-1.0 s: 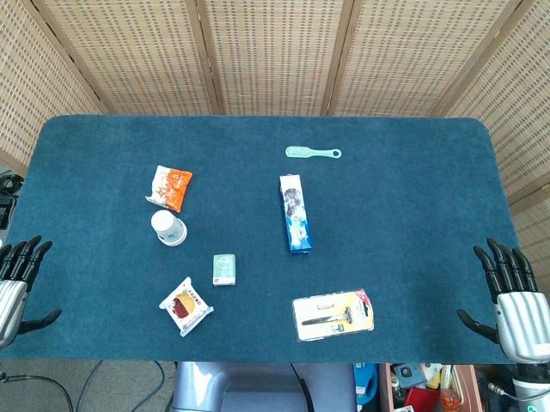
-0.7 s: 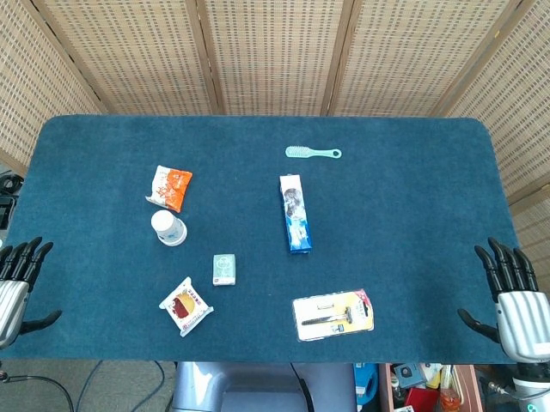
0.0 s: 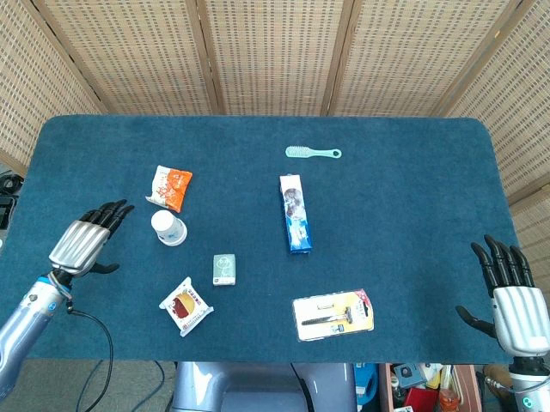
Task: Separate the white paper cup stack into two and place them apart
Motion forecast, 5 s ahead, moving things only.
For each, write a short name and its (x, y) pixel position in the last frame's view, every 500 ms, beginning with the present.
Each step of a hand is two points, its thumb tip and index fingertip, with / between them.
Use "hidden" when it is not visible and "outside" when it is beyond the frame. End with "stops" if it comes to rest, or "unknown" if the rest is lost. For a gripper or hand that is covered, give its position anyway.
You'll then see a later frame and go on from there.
white paper cup stack: (169, 228) (169, 228) (168, 228) (164, 222) (184, 211) (244, 211) (303, 221) (317, 226) (323, 229) stops
single white paper cup: (171, 231) (171, 231) (170, 230) (167, 223) (189, 213) (249, 212) (308, 222) (321, 227) (327, 230) stops
left robot hand: (119, 266)/(133, 206) (157, 245)/(172, 204) (162, 240)/(171, 211) (159, 233)/(165, 205) (177, 221)/(176, 193) (230, 215)/(228, 190) (289, 223)/(289, 199) (304, 227)/(304, 203) (311, 231)/(311, 208) stops
right robot hand: (456, 307)/(473, 244) (455, 307)/(469, 244) (457, 306)/(471, 243) (457, 307)/(470, 244) (451, 300)/(460, 238) (434, 274)/(430, 224) (405, 249)/(391, 215) (371, 245)/(355, 216) (348, 239)/(335, 218) (347, 237)/(335, 222) (347, 238)/(335, 227)

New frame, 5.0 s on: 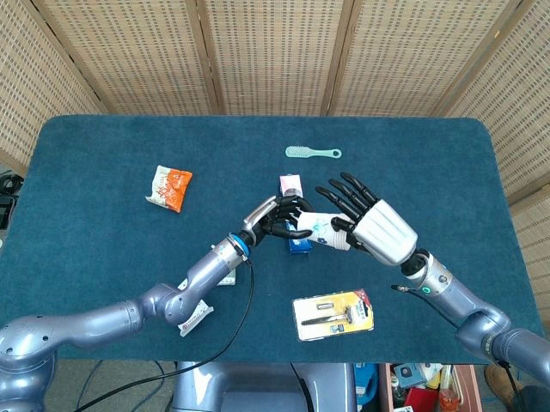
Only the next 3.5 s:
white paper cup stack: (324, 230) (324, 231) (309, 221) (259, 198) (192, 210) (168, 228) (174, 236) (174, 235)
single white paper cup: (328, 231) (329, 232) (342, 230) (364, 240) (376, 249) hidden (388, 282) (388, 282)
left robot hand: (312, 233)/(312, 210) (312, 233)/(312, 212) (298, 224)/(297, 203) (249, 203)/(248, 181) (186, 216)/(187, 191) (158, 230)/(163, 194) (139, 236)/(142, 179) (116, 243)/(109, 179)
right robot hand: (347, 238)/(335, 227) (346, 239)/(336, 230) (358, 240)/(352, 233) (383, 245)/(377, 239) (377, 260)/(370, 253) (366, 264)/(351, 248) (389, 265)/(365, 226) (425, 277)/(412, 222)

